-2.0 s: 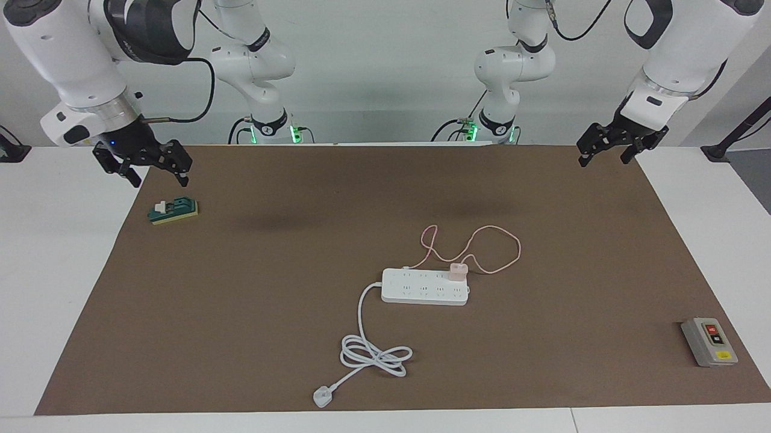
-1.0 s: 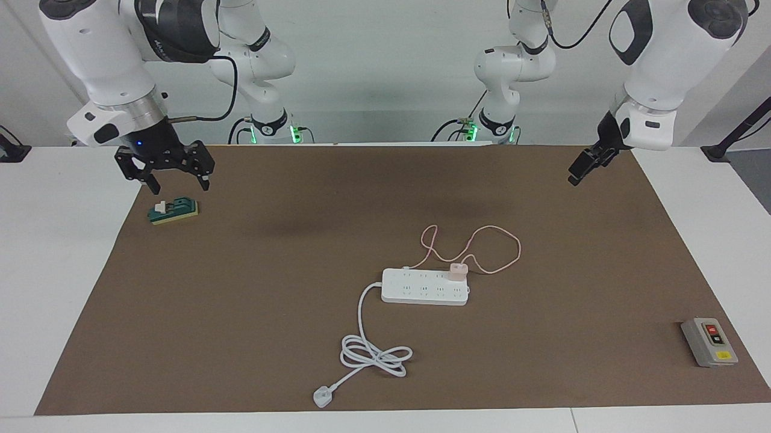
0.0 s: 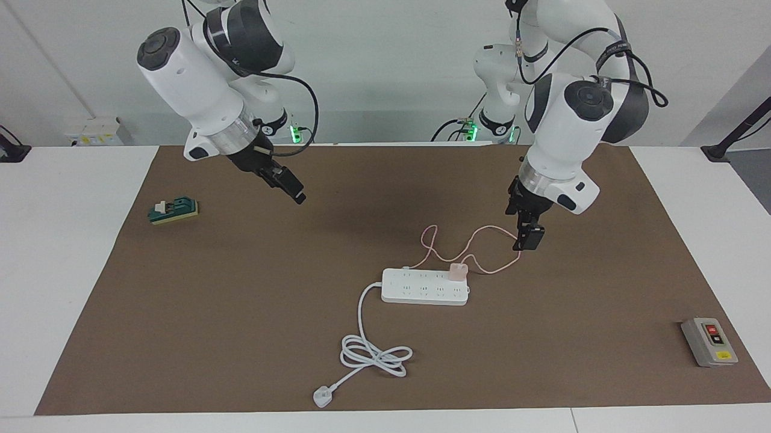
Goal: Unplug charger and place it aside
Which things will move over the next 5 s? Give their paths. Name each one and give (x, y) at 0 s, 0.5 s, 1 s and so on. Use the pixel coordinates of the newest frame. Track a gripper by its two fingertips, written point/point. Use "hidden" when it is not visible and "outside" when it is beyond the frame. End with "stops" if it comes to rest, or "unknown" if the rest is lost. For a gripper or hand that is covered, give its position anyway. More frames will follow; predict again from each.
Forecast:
robot's left gripper: (519, 248)/(512, 215) (491, 269)/(483, 237) (468, 289)/(461, 256) stops
robot's right gripper: (276, 185)/(301, 200) (323, 210)/(333, 236) (348, 234)/(349, 268) (378, 241)/(381, 273) (384, 246)/(390, 277) (384, 260)/(391, 290) (385, 271)/(392, 301) (386, 270)/(393, 300) (392, 268)/(400, 298) (401, 268)/(409, 298) (402, 271)/(408, 301)

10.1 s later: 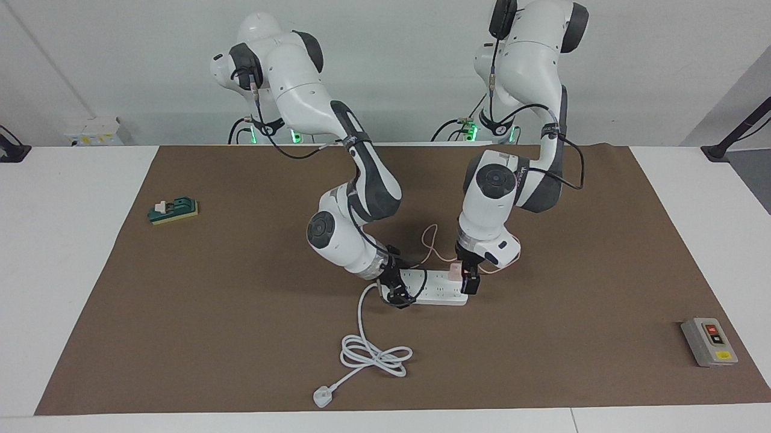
pink charger with cable: (458, 272) (458, 272) (458, 272) (458, 272) (458, 272) (458, 272) (460, 267) (469, 246) (468, 249) (480, 247) (542, 240)
robot's left gripper: (466, 291)/(462, 261) (466, 291)/(462, 261) (466, 291)/(462, 261) (466, 291)/(462, 261) (463, 288)/(460, 269) (461, 282)/(460, 271) (461, 282)/(460, 271) (477, 256)/(476, 245) (474, 259)/(473, 247) (483, 257)/(485, 246) (547, 247)/(555, 239)
robot's right gripper: (407, 270)/(413, 300) (406, 271)/(412, 301) (406, 271)/(412, 300) (406, 271)/(412, 300) (406, 271)/(412, 300) (406, 271)/(412, 301) (406, 271)/(412, 301) (406, 271)/(412, 301) (405, 271)/(411, 301) (403, 270)/(411, 300) (376, 248)/(393, 275)

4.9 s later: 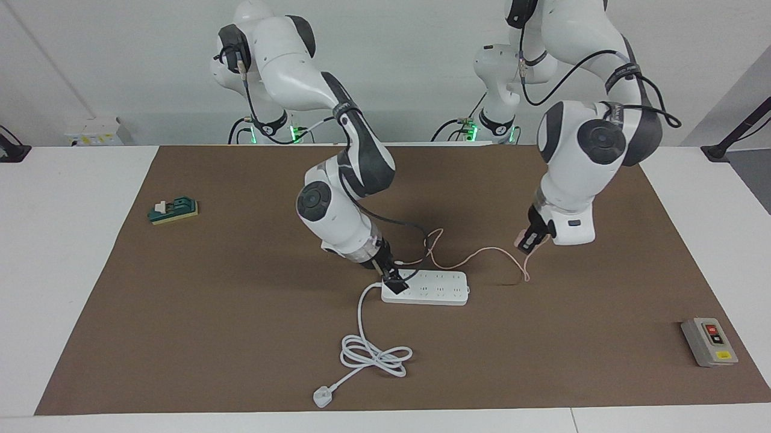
pink charger with cable: (523, 241) (592, 239) (618, 242) (602, 241) (598, 224) (590, 223) (583, 229) (577, 237) stops
robot's left gripper: (525, 250)/(531, 242) (592, 244)/(602, 240) (616, 245)/(625, 246) (598, 243)/(605, 246) (595, 226)/(598, 230) (586, 224)/(587, 229) (580, 231)/(582, 236) (578, 229)/(583, 239) (606, 214)/(615, 224) (658, 168)/(682, 171) (658, 163)/(688, 154)
robot's right gripper: (390, 260)/(404, 288) (333, 238)/(358, 259) (293, 232)/(324, 249) (242, 211)/(276, 225) (167, 185)/(206, 193) (142, 176)/(185, 176) (126, 173)/(170, 173) (131, 172)/(175, 174) (133, 174)/(176, 176) stops

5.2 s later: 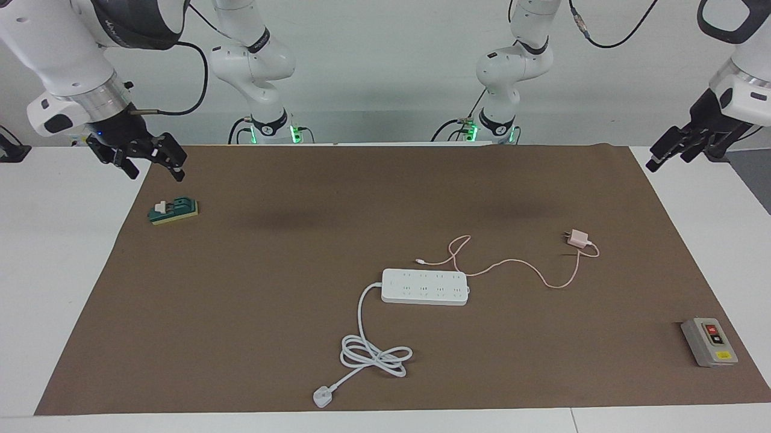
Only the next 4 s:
robot's left gripper: (654, 167)/(685, 158) (605, 158)/(640, 152) (581, 162)/(618, 157) (574, 162)/(610, 157) (563, 161)/(601, 158) stops

